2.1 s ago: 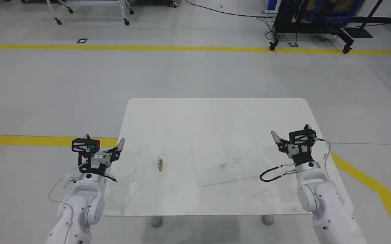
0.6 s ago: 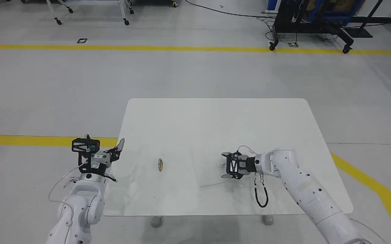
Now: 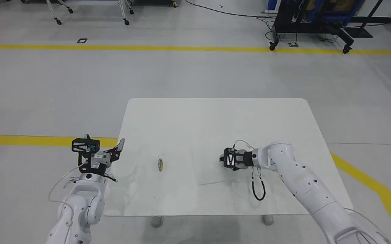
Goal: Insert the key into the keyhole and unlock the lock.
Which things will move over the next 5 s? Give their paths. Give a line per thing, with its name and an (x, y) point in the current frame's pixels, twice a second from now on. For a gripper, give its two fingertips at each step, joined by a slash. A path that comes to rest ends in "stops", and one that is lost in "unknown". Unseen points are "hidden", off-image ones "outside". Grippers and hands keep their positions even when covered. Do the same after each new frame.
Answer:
small silver key: (222, 161) (227, 145) (228, 141) (225, 136) (219, 131) (221, 129) (219, 130) (216, 133) (209, 132) (205, 131) (200, 127)
robot's left gripper: (88, 136)/(128, 140) (88, 136)/(128, 140) (88, 136)/(128, 140) (110, 129)/(144, 138) (161, 124)/(181, 142) (161, 123)/(181, 142) (161, 123)/(181, 142) (176, 130)/(186, 148) (197, 130)/(192, 135) (202, 132)/(202, 135) (205, 132)/(205, 133)
robot's right gripper: (220, 163)/(220, 160) (225, 146)/(225, 146) (230, 137)/(230, 136) (225, 137)/(225, 137) (224, 127)/(224, 127) (224, 127)/(224, 127) (224, 127)/(224, 127) (220, 130)/(220, 130) (214, 128)/(214, 128) (207, 129)/(207, 129) (206, 128)/(206, 128)

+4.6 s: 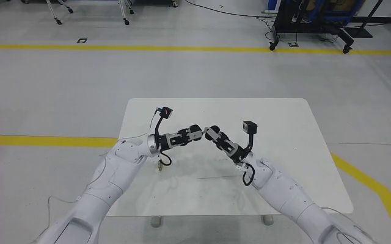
small silver key: (204, 131) (198, 126) (193, 121) (194, 130) (201, 152) (202, 156) (203, 154) (212, 146) (224, 141) (235, 136) (238, 135)
robot's left gripper: (202, 131)/(202, 134) (205, 132)/(205, 133) (203, 131)/(203, 131) (192, 130)/(192, 130) (199, 154)/(199, 154) (200, 158)/(200, 158) (200, 157)/(200, 158) (188, 139)/(190, 149) (155, 147)/(175, 166) (145, 162)/(170, 175) (153, 159)/(170, 168)
robot's right gripper: (207, 129)/(207, 129) (206, 127)/(206, 127) (206, 129)/(206, 128) (207, 136)/(207, 128) (208, 157)/(208, 145) (204, 155)/(204, 151) (201, 156)/(201, 155) (214, 147)/(214, 147) (237, 139)/(237, 139) (240, 136)/(240, 136) (240, 136)/(240, 136)

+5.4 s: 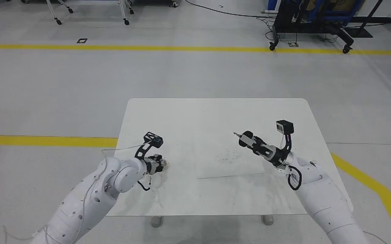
small silver key: (238, 135) (238, 135) (238, 135) (238, 135) (232, 132) (218, 123) (212, 120) (216, 122) (218, 121) (220, 121) (220, 131)
brass padlock: (162, 163) (164, 159) (175, 149) (189, 140) (193, 130) (198, 135) (203, 134) (200, 130) (201, 129) (202, 130) (204, 134)
robot's left gripper: (163, 162)/(165, 163) (163, 156)/(163, 157) (168, 148)/(168, 148) (188, 134)/(188, 134) (194, 126)/(194, 126) (202, 139)/(202, 138) (206, 132)/(206, 132) (205, 126)/(205, 126) (209, 125)/(209, 125) (208, 126)/(208, 126) (212, 135)/(212, 135)
robot's right gripper: (240, 136)/(240, 136) (240, 136)/(240, 136) (240, 136)/(240, 136) (240, 136)/(240, 136) (240, 136)/(240, 136) (214, 123)/(214, 123) (211, 123)/(211, 123) (219, 122)/(219, 122) (219, 123)/(219, 123) (222, 123)/(222, 123) (220, 138)/(220, 137)

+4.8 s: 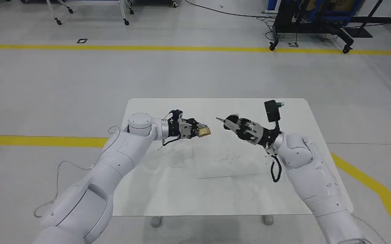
small silver key: (221, 120) (219, 149) (214, 147) (211, 146) (211, 146) (210, 146) (210, 146) (210, 144) (209, 135) (208, 126) (210, 132)
brass padlock: (203, 131) (206, 139) (206, 140) (206, 140) (206, 140) (206, 141) (206, 141) (208, 140) (206, 130) (205, 120) (206, 126)
robot's left gripper: (208, 128)/(208, 128) (211, 137)/(211, 137) (210, 137)/(211, 137) (210, 138)/(210, 138) (210, 138)/(210, 138) (210, 139)/(210, 139) (210, 139)/(211, 139) (213, 139)/(213, 138) (210, 128)/(210, 128) (208, 117)/(208, 116) (211, 122)/(211, 121)
robot's right gripper: (223, 121)/(223, 121) (220, 150)/(220, 150) (215, 148)/(215, 148) (213, 146)/(213, 146) (212, 147)/(213, 147) (211, 147)/(211, 147) (210, 147)/(210, 147) (210, 149)/(212, 139) (210, 162)/(219, 129) (209, 175)/(216, 139) (205, 147)/(205, 147)

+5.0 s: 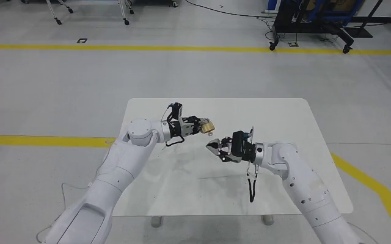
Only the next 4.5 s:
small silver key: (210, 132) (210, 134) (210, 133) (210, 130) (212, 129) (214, 128) (215, 133) (212, 148) (213, 156) (216, 163)
brass padlock: (206, 126) (207, 127) (206, 126) (206, 124) (207, 123) (208, 123) (209, 127) (211, 140) (212, 148) (213, 155)
robot's left gripper: (211, 122)/(211, 121) (212, 125)/(212, 124) (210, 120)/(210, 120) (209, 120)/(209, 120) (209, 122)/(209, 121) (210, 120)/(210, 120) (210, 118)/(210, 118) (212, 129)/(212, 128) (216, 155)/(221, 153) (203, 145)/(224, 132)
robot's right gripper: (205, 147)/(205, 147) (209, 139)/(209, 139) (211, 141)/(214, 134) (208, 140)/(214, 129) (209, 134)/(212, 131) (211, 130)/(212, 129) (214, 130)/(215, 128) (229, 144)/(255, 113) (244, 144)/(271, 111) (244, 144)/(271, 111)

